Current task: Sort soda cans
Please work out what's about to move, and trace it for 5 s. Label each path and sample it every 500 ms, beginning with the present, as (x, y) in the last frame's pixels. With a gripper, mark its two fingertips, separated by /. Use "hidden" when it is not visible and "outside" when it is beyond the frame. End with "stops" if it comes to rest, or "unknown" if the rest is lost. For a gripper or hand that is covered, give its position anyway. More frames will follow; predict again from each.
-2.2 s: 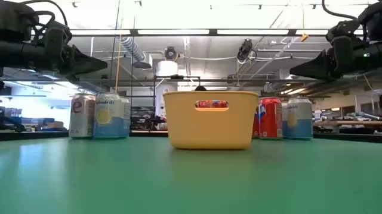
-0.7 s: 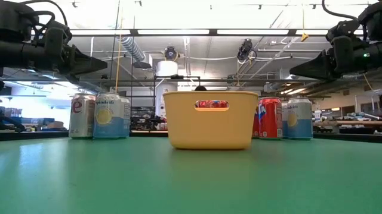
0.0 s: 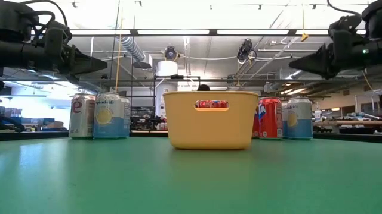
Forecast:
red Mountain Dew can: (270, 118) (270, 118) (270, 118) (270, 118) (270, 118) (272, 118) (275, 118) (275, 117) (274, 117) (273, 116) (263, 106)
robot's left gripper: (106, 65)/(106, 65) (106, 57)/(106, 56) (108, 62)/(108, 62) (109, 70)/(109, 70) (110, 74)/(110, 74) (110, 74)/(110, 74) (110, 76)/(110, 76) stops
robot's right gripper: (289, 64)/(289, 64) (294, 32)/(294, 33) (268, 38)/(268, 38) (251, 56)/(256, 58) (258, 86)/(265, 86) (264, 104)/(270, 103) (267, 107)/(271, 106) (264, 100)/(268, 102) (267, 88)/(269, 90) (271, 99)/(271, 100) (264, 96)/(263, 99)

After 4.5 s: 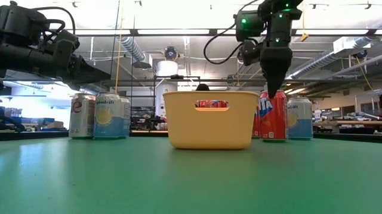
red Mountain Dew can: (273, 116) (263, 106) (241, 102) (215, 101) (195, 103) (191, 112) stops
red Mountain Dew can: (253, 119) (253, 119) (253, 119) (253, 119) (253, 119) (253, 119) (253, 119) (253, 119) (253, 119) (253, 118) (250, 109)
robot's right gripper: (271, 99)/(271, 100) (264, 96)/(263, 99) (224, 29)/(226, 41) (198, 63)/(198, 70) (192, 86)/(192, 90) (187, 95)/(188, 98) (186, 80)/(185, 83) (221, 68)/(219, 70) (249, 91)/(251, 92) (246, 96)/(250, 97) (249, 112)/(253, 112)

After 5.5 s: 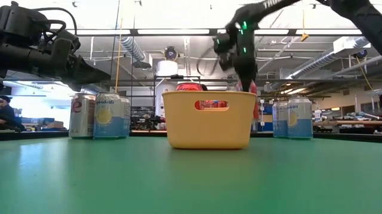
red Mountain Dew can: (247, 101) (227, 64) (225, 53) (214, 70) (204, 86) (193, 102) (181, 106) stops
yellow plastic basket: (209, 119) (209, 119) (209, 119) (207, 119) (205, 119) (203, 119) (192, 119) stops
robot's right gripper: (244, 90)/(246, 93) (228, 39)/(226, 50) (228, 37)/(223, 52) (203, 43)/(204, 59) (197, 68)/(198, 81) (191, 86)/(194, 96) (184, 82)/(188, 95) (180, 50)/(181, 68) (222, 73)/(220, 75) (198, 88)/(198, 88) (216, 102)/(216, 102)

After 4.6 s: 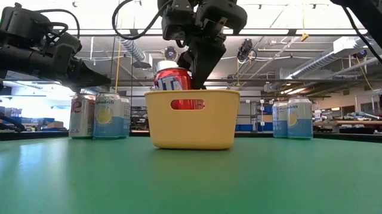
robot's right gripper: (198, 88)/(198, 88) (217, 108)/(217, 108) (215, 86)/(215, 86) (204, 112)/(204, 112) (195, 113)/(195, 113) (220, 81)/(221, 85) (212, 88)/(223, 93) (208, 96)/(221, 99) (204, 106)/(214, 109) (218, 49)/(226, 60) (207, 54)/(216, 71)

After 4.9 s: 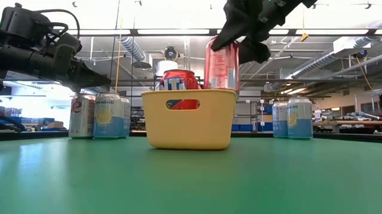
red Mountain Dew can: (221, 70) (218, 81) (214, 93) (211, 101) (209, 106) (208, 109) stops
robot's right gripper: (212, 51)/(220, 67) (197, 65)/(205, 81) (202, 76)/(209, 85) (199, 100)/(206, 104) (205, 98)/(212, 102) (202, 87)/(209, 94) (195, 67)/(203, 80) (194, 54)/(194, 57) (183, 54)/(183, 55) (172, 68)/(172, 68) (174, 88)/(174, 88)

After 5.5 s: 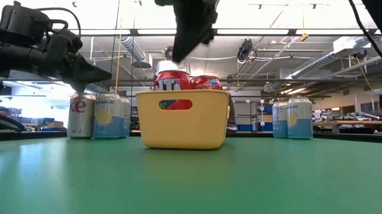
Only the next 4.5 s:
red Mountain Dew can: (173, 108) (173, 108) (173, 108) (171, 108) (168, 109) (167, 111) stops
red Mountain Dew can: (207, 109) (207, 109) (207, 109) (205, 109) (202, 110) (200, 111) stops
robot's right gripper: (177, 59)/(177, 59) (173, 53)/(171, 63) (172, 71)/(168, 81) (169, 83)/(167, 87) (166, 86)/(168, 87) (158, 83)/(162, 85) (176, 45)/(179, 46) (202, 79)/(206, 81) (204, 100)/(208, 102) (203, 106)/(208, 107)

